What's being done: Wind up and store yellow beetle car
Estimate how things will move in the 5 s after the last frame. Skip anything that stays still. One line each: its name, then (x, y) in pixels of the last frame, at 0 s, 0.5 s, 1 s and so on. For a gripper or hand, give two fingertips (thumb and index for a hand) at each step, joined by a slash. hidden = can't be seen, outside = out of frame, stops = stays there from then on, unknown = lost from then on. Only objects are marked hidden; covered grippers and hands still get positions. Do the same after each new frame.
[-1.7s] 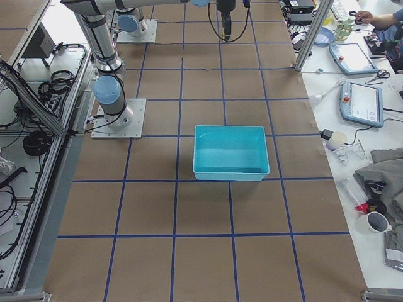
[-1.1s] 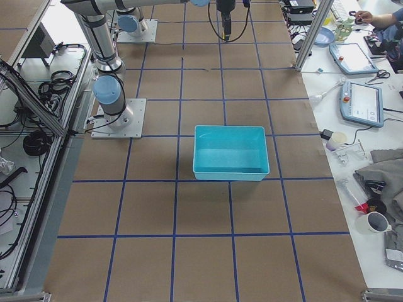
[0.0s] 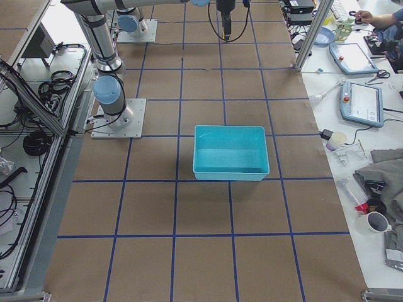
left gripper (far arm): outside outside outside outside outside outside outside (219, 23)/(233, 23) (220, 29)/(233, 29) stops

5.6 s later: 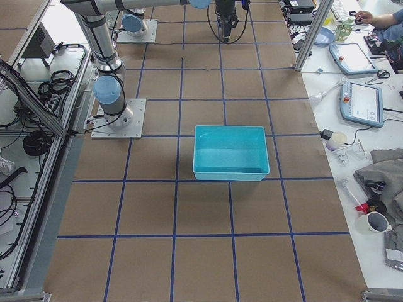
yellow beetle toy car: hidden hidden hidden (224, 28) (225, 51) (228, 79) (230, 105) (232, 116) stops
left gripper (far arm): (222, 31)/(229, 31) (222, 28)/(229, 28) (221, 26)/(228, 26) (220, 24)/(229, 24) (220, 20)/(234, 20) (221, 18)/(236, 18) outside outside outside outside outside

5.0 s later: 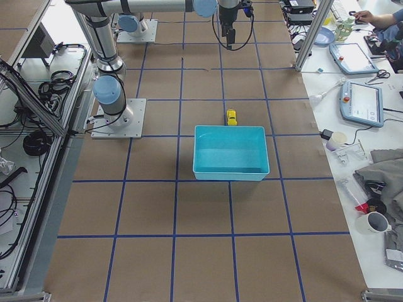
yellow beetle toy car: (232, 118) (232, 118) (232, 118) (232, 118) (232, 118) (232, 118) (232, 118) (232, 118) (232, 118) (235, 114) (238, 109)
black phone: (354, 14) (354, 14) (354, 14) (354, 14) (356, 13) (364, 11) stops
right gripper (near arm): (230, 50)/(227, 43) (236, 74)/(226, 66) (237, 89)/(224, 82) (237, 103)/(222, 96) (238, 112)/(222, 108) (241, 112)/(223, 110) (243, 113)/(225, 113) (242, 114)/(225, 114) (240, 115)/(227, 115) (241, 111)/(230, 111) (243, 105)/(233, 105)
person's hand: (359, 20)/(353, 16) (359, 20)/(353, 16) (360, 19)/(352, 16) (360, 18)/(351, 15) (362, 17)/(352, 13) (365, 13)/(357, 11) stops

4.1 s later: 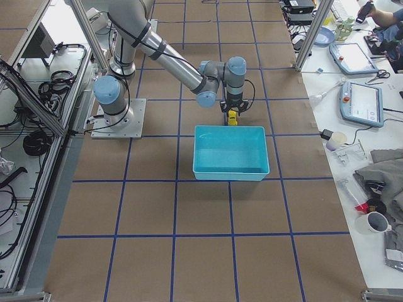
yellow beetle toy car: (232, 118) (236, 112) (239, 107) (238, 119) (234, 134) (228, 143) (222, 151) stops
right gripper (near arm): (239, 116)/(227, 116) (241, 110)/(231, 110) (244, 104)/(234, 104) (244, 115)/(233, 115) (241, 130)/(229, 130) (234, 139)/(224, 138) (228, 147)/(218, 147) (230, 147)/(215, 146) (235, 142)/(213, 141) (237, 123)/(213, 120) (231, 101)/(212, 93)

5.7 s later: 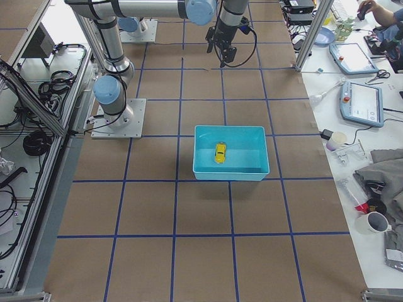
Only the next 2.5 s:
right gripper (near arm): (222, 67)/(208, 53) (222, 58)/(215, 47) (225, 52)/(223, 44) (232, 53)/(232, 46) (228, 51)/(227, 44) (222, 48)/(222, 42)

